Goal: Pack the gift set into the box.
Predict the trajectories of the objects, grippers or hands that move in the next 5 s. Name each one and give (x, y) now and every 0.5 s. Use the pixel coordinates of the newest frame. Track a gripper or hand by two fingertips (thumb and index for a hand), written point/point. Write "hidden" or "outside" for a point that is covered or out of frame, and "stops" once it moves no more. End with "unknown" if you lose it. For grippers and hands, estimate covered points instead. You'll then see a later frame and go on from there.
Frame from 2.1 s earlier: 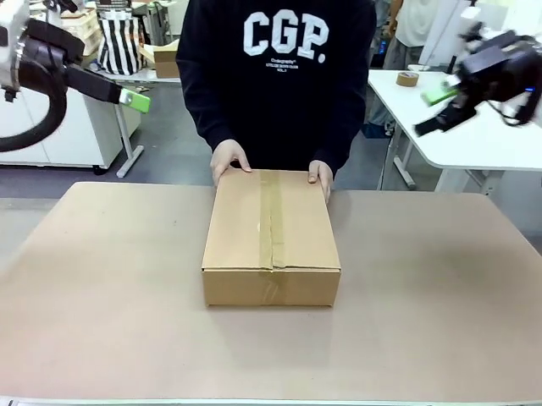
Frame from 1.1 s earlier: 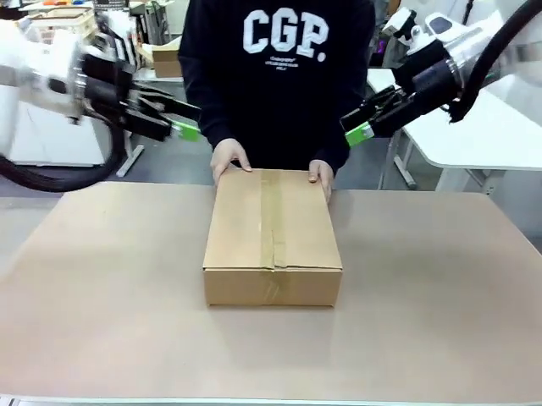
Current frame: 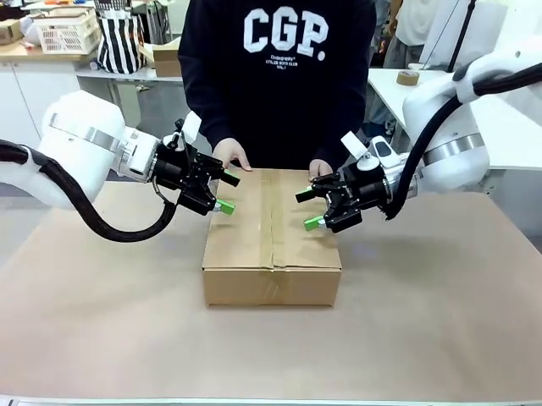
hand on the left: (250, 170)/(217, 186) (250, 170)/(217, 186) (250, 170)/(217, 186) (250, 170)/(217, 186) (250, 170)/(217, 186) (250, 170)/(217, 186) (250, 171)/(217, 186) (271, 169)/(256, 180) (314, 176)/(309, 184) (345, 153)/(336, 156) (338, 157)/(326, 161)
hand on the right: (313, 180)/(327, 201) (313, 180)/(327, 201) (313, 180)/(327, 201) (313, 180)/(327, 201) (312, 180)/(327, 201) (313, 180)/(327, 201) (313, 181)/(327, 201) (319, 167)/(325, 178) outside (361, 85)/(360, 95) (392, 81)/(402, 78)
robot's left gripper: (234, 212)/(240, 184) (236, 232)/(243, 205) (233, 234)/(242, 209) stops

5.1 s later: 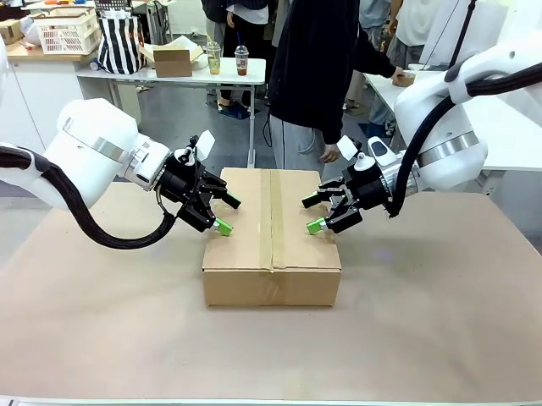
brown packing tape roll: (404, 79) (380, 68) (333, 63) (297, 72) (302, 81) (287, 96) (276, 129) (275, 142) (276, 169) (275, 183) (275, 186)
hand on the left: (336, 157)/(324, 162) (349, 122)/(343, 129) (338, 44)/(346, 48) (295, 50)/(300, 57) (302, 53)/(309, 57) (288, 73)/(293, 79) (282, 113)/(289, 124) (284, 167)/(295, 180) (281, 239)/(290, 249) (280, 276)/(288, 286) (281, 285)/(289, 295)
hand on the right: (398, 80)/(411, 74) (377, 62)/(387, 65) (335, 57)/(337, 69) (302, 66)/(292, 81) (311, 74)/(306, 82) (296, 85)/(295, 95) (280, 101)/(284, 123) (275, 117)/(284, 139) (270, 152)/(287, 170) (269, 166)/(287, 182) (270, 169)/(287, 185)

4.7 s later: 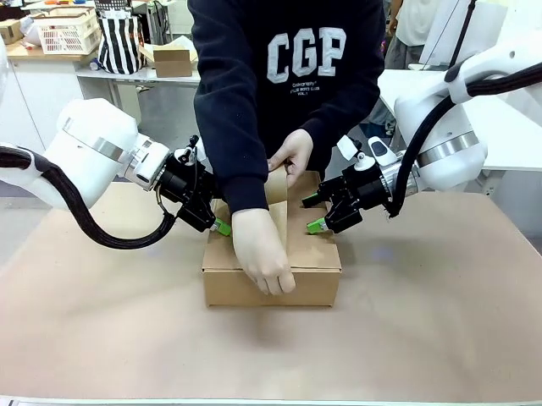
brown packing tape roll: (274, 184) (275, 187) (276, 189) (276, 186) (276, 183) (275, 182) (274, 181) (274, 174) (274, 160) (274, 147) (272, 150)
hand on the left: (280, 281)/(289, 291) (281, 287)/(290, 297) (282, 291)/(291, 300) (284, 288)/(293, 297) (284, 287)/(294, 295) (281, 292)/(291, 303) (280, 291)/(280, 312) (289, 256)/(279, 286) (300, 217)/(285, 248) (295, 201)/(281, 229) (291, 194)/(280, 218)
hand on the right: (268, 167)/(286, 183) (271, 171)/(287, 187) (273, 172)/(288, 189) (274, 169)/(289, 186) (274, 168)/(289, 184) (272, 171)/(288, 187) (270, 172)/(287, 187) (270, 161)/(286, 177) (268, 145)/(285, 162) (266, 131)/(284, 147) (265, 135)/(280, 150)

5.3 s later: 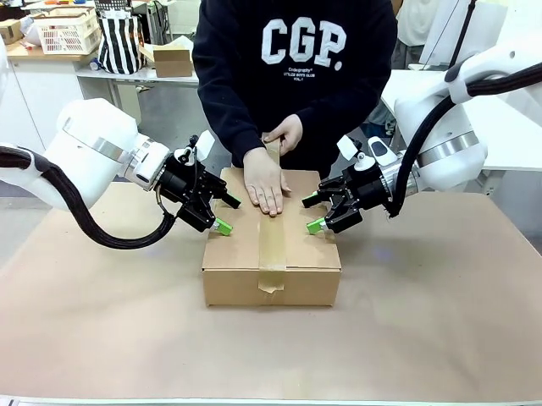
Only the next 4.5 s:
brown packing tape roll: (270, 154) (272, 164) (274, 164) (319, 169) (329, 172) (319, 171) hidden hidden hidden (340, 186)
hand on the left: (290, 191)/(280, 212) (286, 184)/(281, 201) (274, 172)/(278, 181) (271, 173)/(278, 183) (270, 173)/(277, 183) outside outside outside outside (216, 183)/(209, 193)
hand on the right: (264, 140)/(278, 154) (266, 155)/(280, 167) (266, 154)/(282, 167) (309, 161)/(328, 172) (318, 164)/(337, 171) (306, 162)/(326, 167) outside outside outside (338, 184)/(346, 192)
robot's left gripper: (231, 232)/(240, 206) (231, 232)/(240, 207) (230, 232)/(240, 207) (230, 232)/(240, 207) (230, 232)/(240, 207) (230, 232)/(240, 207) (230, 232)/(240, 207) (230, 232)/(240, 206) (199, 204)/(215, 185) (70, 159)/(106, 163)
robot's right gripper: (303, 207)/(307, 229) (303, 207)/(307, 229) (303, 207)/(307, 229) (303, 207)/(307, 229) (303, 207)/(307, 229) (303, 207)/(307, 229) (303, 207)/(307, 229) (302, 207)/(307, 228) (347, 156)/(356, 164) (482, 215)/(509, 205)

